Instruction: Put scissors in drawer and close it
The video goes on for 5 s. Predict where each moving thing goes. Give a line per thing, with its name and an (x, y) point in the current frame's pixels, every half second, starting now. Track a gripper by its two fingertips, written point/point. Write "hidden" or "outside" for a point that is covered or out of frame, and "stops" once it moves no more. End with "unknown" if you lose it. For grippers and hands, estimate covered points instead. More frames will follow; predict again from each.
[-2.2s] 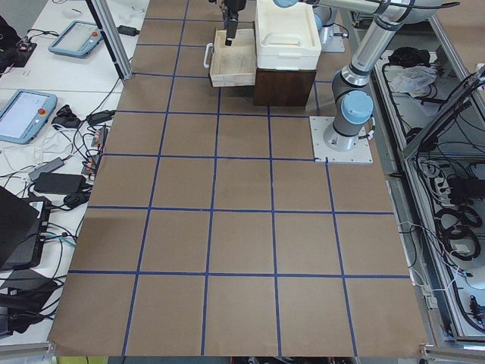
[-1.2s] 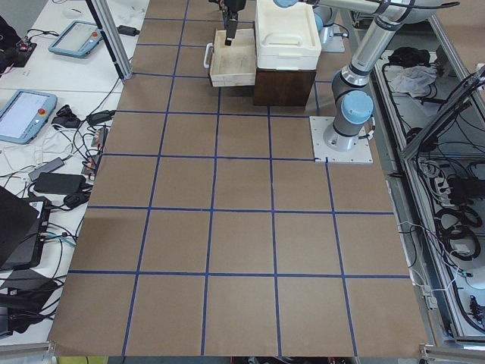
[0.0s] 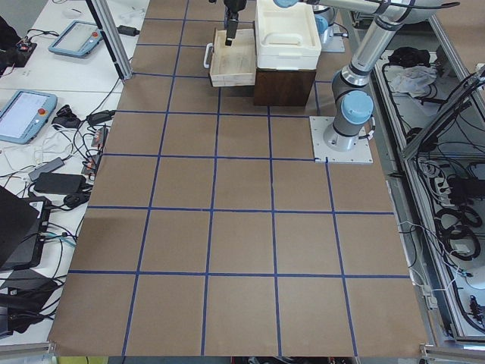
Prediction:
orange-handled scissors: hidden hidden (218, 21) (221, 27) (227, 37) (233, 48) (234, 55) stops
right black gripper (near arm): (228, 45)/(229, 42) (228, 45)/(229, 42) (228, 45)/(229, 42) (228, 45)/(229, 42) (228, 45)/(229, 42) (228, 45)/(229, 42) (228, 45)/(229, 42) (227, 47)/(227, 45) (225, 50)/(226, 48) (222, 60)/(223, 57) (212, 65)/(212, 62)
left black gripper (far arm): outside outside (215, 20)/(224, 20) (218, 26)/(226, 26) (224, 37)/(231, 37) (230, 49)/(237, 49) (229, 51)/(240, 51) outside outside outside outside

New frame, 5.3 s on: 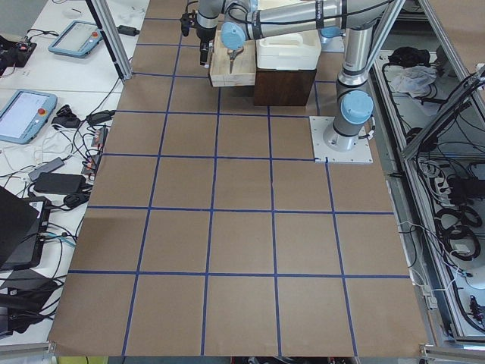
light wooden drawer with white handle: (232, 58) (232, 58) (232, 58) (232, 58) (232, 58) (232, 58) (232, 58) (233, 58) (234, 58) (238, 57) (245, 57)
right black gripper (near arm): (203, 65)/(204, 62) (200, 66)/(200, 63) (197, 68)/(196, 65) (193, 69)/(193, 66) (195, 69)/(194, 66) (197, 70)/(196, 67) (199, 72)/(198, 69) (201, 73)/(201, 70) (204, 71)/(204, 68) (209, 69)/(209, 66) (214, 67)/(214, 64)

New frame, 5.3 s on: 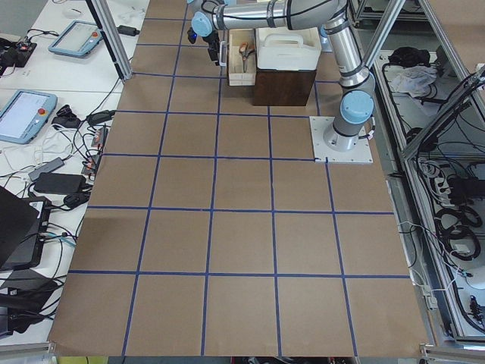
light wooden drawer with white handle: (249, 57) (257, 57) (266, 57) (272, 56) stops
right black gripper (near arm): (217, 65)/(217, 62) (227, 66)/(227, 63) (236, 68)/(236, 65) (243, 67)/(243, 64) (246, 64)/(246, 61) (243, 61)/(243, 58) (235, 57)/(235, 54) (235, 52)/(235, 49) (238, 47)/(238, 44) (241, 42)/(241, 39) (235, 43)/(236, 40)

